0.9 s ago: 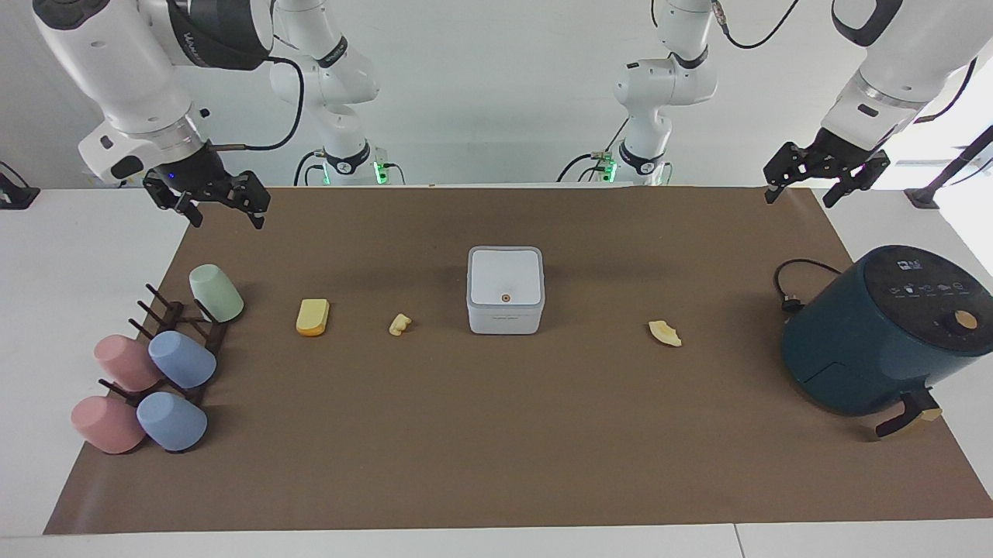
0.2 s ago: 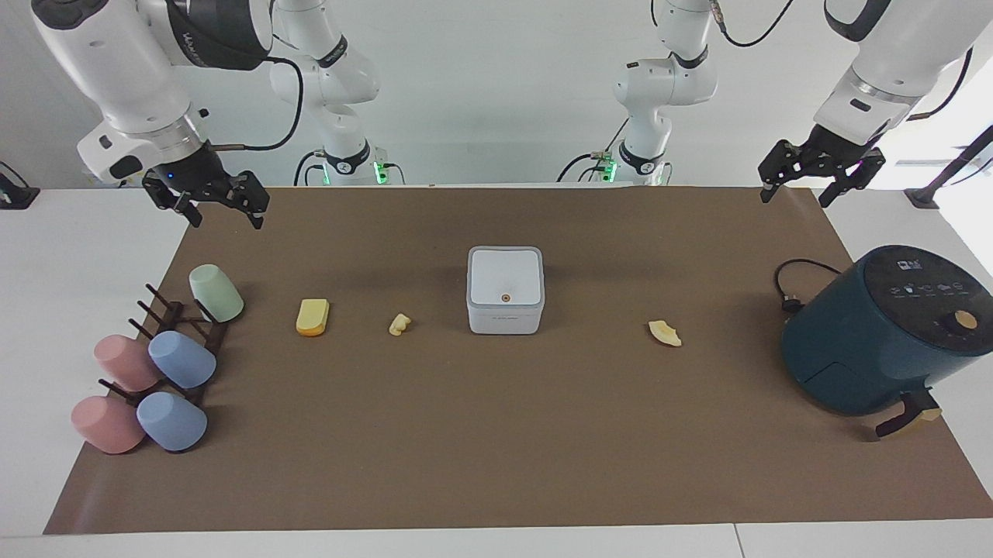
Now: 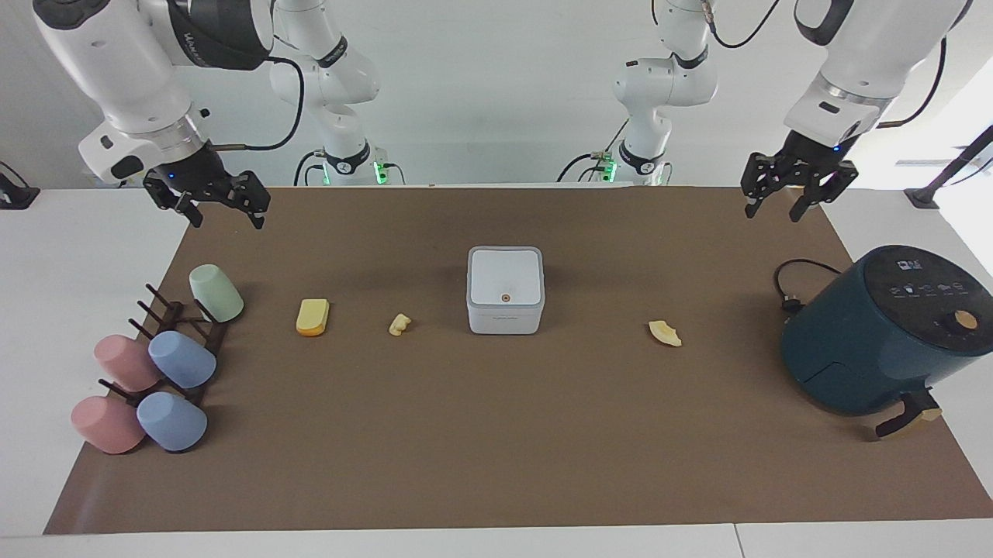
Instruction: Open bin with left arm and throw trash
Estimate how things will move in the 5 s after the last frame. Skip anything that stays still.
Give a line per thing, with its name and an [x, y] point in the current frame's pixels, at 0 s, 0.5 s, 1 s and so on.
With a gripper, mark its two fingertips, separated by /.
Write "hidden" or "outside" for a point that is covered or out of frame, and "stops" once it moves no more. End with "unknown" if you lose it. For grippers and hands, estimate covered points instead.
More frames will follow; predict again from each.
white bin lid: [506, 276] [506, 276] [506, 276] [506, 276] [506, 269] [506, 246] stops
yellow sponge-like chunk: [312, 316] [312, 316] [312, 316] [312, 316] [312, 317] [322, 315] [367, 294] [439, 281] [487, 276] [491, 281] [487, 285]
robot's left gripper: [749, 215]/[791, 218] [611, 255]/[611, 255] [530, 290]/[530, 290] [513, 301]/[514, 301] [517, 294]/[518, 294] [582, 259]/[583, 259] [663, 250]/[693, 250] [714, 236]/[763, 236] [720, 277]/[768, 276] [671, 333]/[713, 330] [657, 336]/[676, 334]
robot's right gripper: [201, 223]/[258, 225] [220, 249]/[275, 249] [302, 300]/[347, 298] [289, 303]/[331, 301] [293, 319]/[334, 317] [309, 319]/[323, 317] [339, 301]/[343, 301] [457, 270]/[461, 271] [503, 268]/[507, 269] [489, 263]/[519, 270] [465, 268]/[508, 276]

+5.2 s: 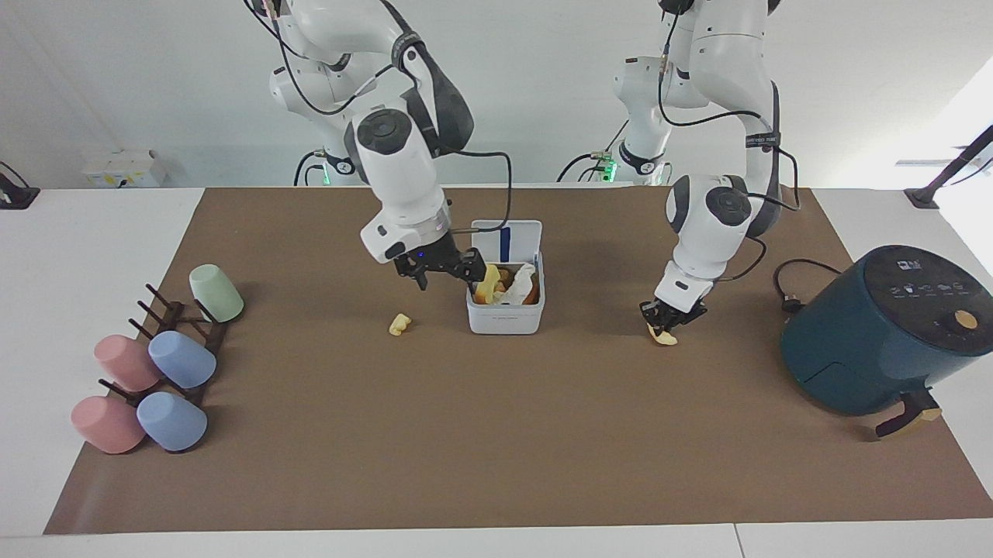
small beige food scrap: [400, 324] [400, 324] [400, 324] [400, 324] [396, 324] [412, 314] [468, 284] [507, 284] stops
flat pale yellow peel: [663, 333] [618, 307] [521, 280] [517, 288] stops
robot's left gripper: [658, 336]/[664, 335] [616, 310]/[620, 309] [513, 280]/[517, 280] [504, 273]/[536, 274] [579, 243]/[624, 244] [705, 234]/[752, 236] [762, 207]/[812, 209] [758, 206]/[809, 208] [754, 205]/[804, 206] [753, 204]/[805, 204] [763, 199]/[815, 199]
robot's right gripper: [429, 286]/[474, 290] [390, 313]/[433, 315] [375, 321]/[416, 325] [379, 324]/[416, 328] [389, 326]/[407, 328] [401, 319]/[405, 319] [481, 275]/[484, 276] [504, 286]/[511, 288] [486, 274]/[525, 284] [468, 270]/[511, 280] [371, 254]/[421, 260]

